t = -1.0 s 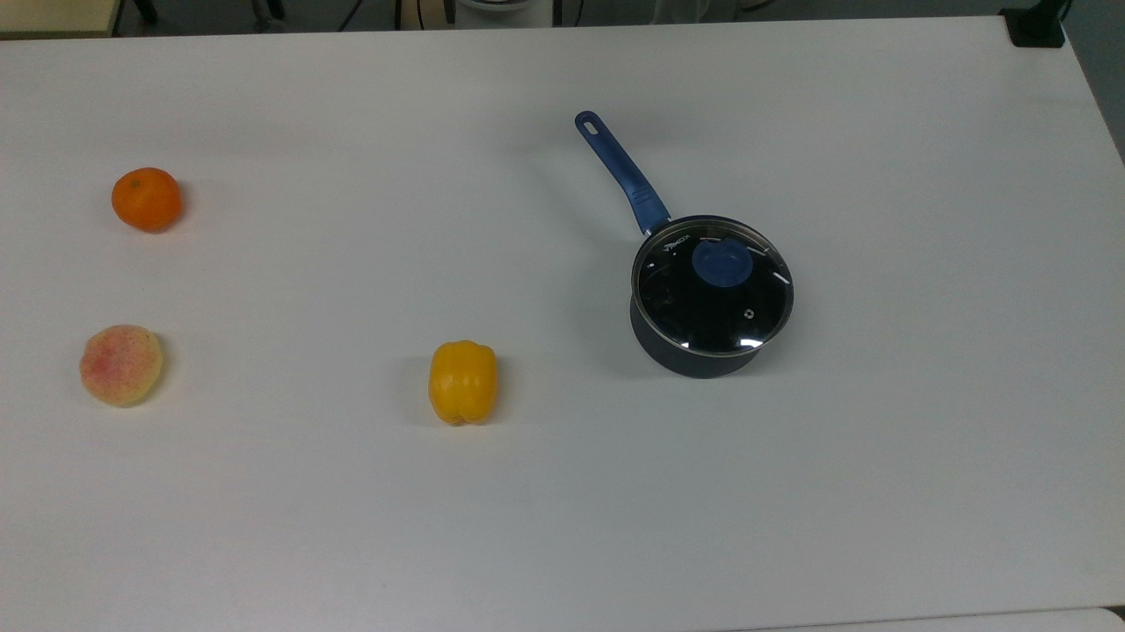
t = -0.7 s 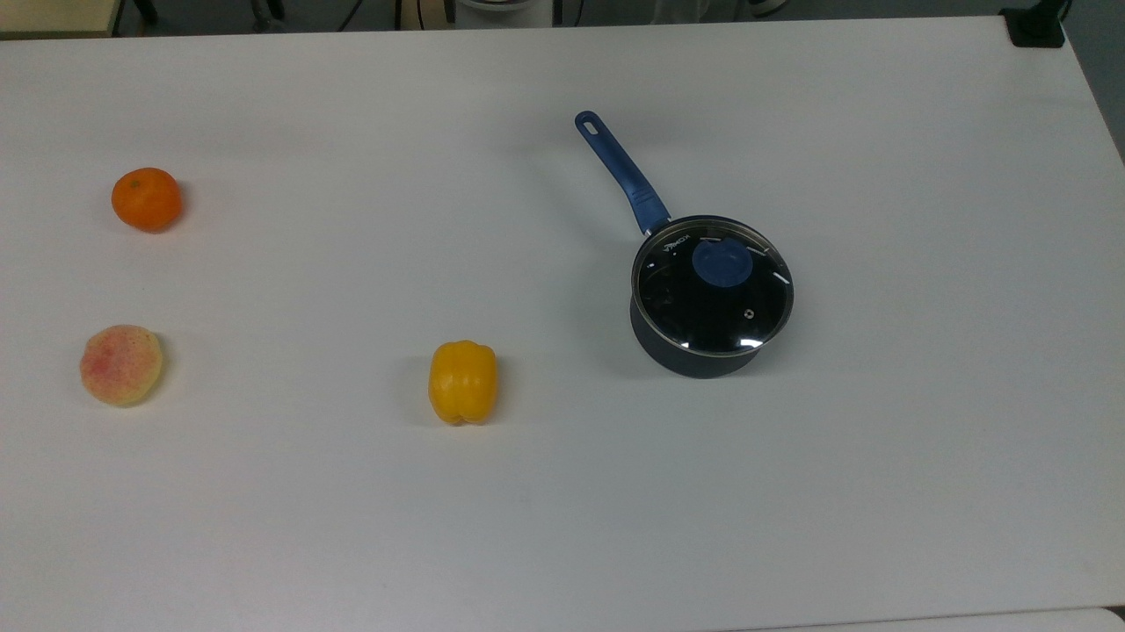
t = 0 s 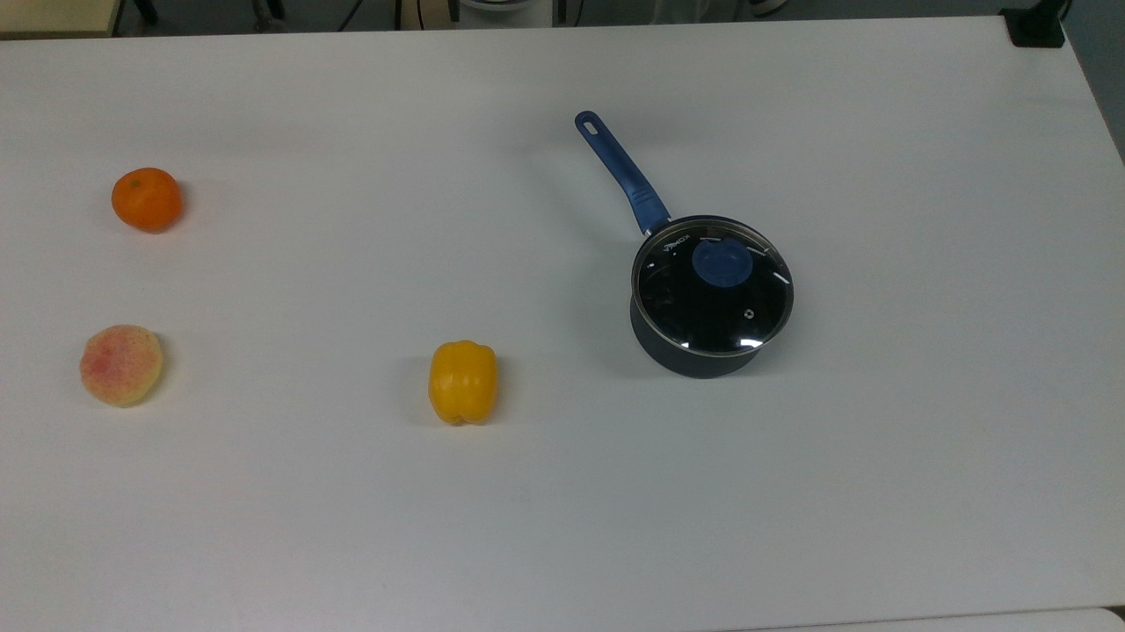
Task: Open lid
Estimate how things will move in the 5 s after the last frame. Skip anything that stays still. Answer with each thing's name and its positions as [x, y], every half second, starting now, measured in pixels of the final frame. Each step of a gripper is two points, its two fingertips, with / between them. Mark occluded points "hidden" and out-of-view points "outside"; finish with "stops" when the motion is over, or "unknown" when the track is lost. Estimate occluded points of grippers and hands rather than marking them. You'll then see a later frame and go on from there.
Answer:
glass lid with blue knob: [712, 286] [712, 286] [712, 286] [712, 286] [717, 287] [731, 289] [741, 287] [719, 248] [636, 183] [520, 116] [432, 90]
gripper: [460, 16]/[557, 17] [546, 48]/[642, 43] [634, 175]/[728, 165] [676, 237]/[763, 229] [691, 267]/[774, 264] [695, 277]/[770, 274] [707, 281]/[759, 280] [690, 243]/[746, 244] [599, 166]/[654, 173] [481, 104]/[535, 109] [385, 70]/[437, 70]

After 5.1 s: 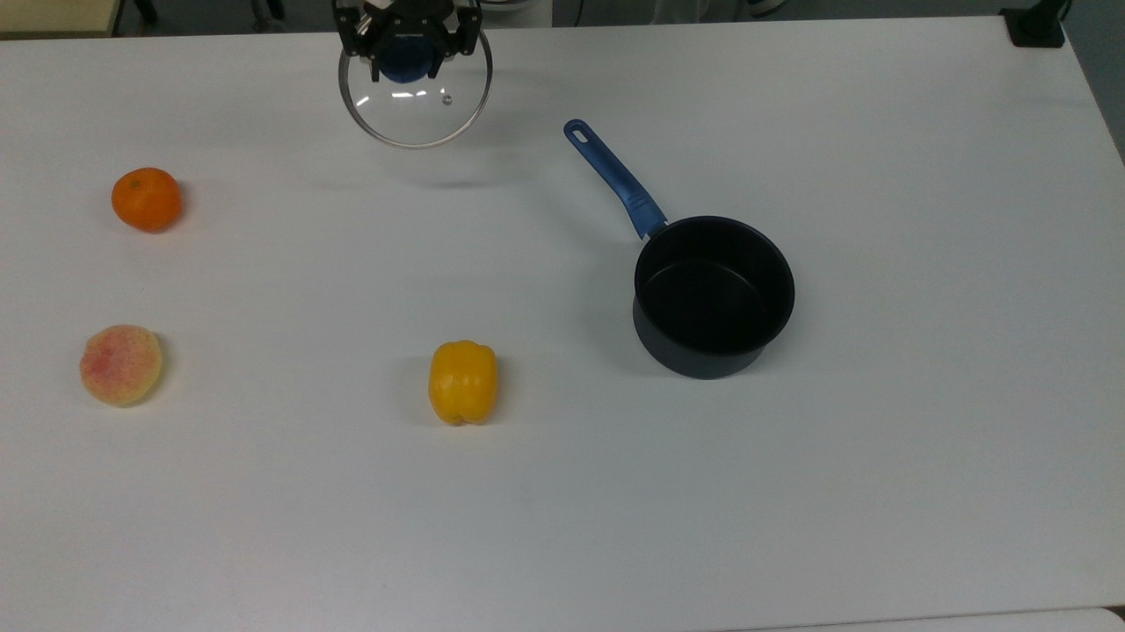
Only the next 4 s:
glass lid with blue knob: [415, 86] [423, 121] [410, 146] [399, 158] stops
gripper: [379, 76]/[430, 75] [391, 116]/[438, 114] [376, 149]/[420, 146] [369, 150]/[420, 146] [347, 134]/[420, 131] [338, 57]/[425, 59] outside outside [403, 27]/[502, 20]

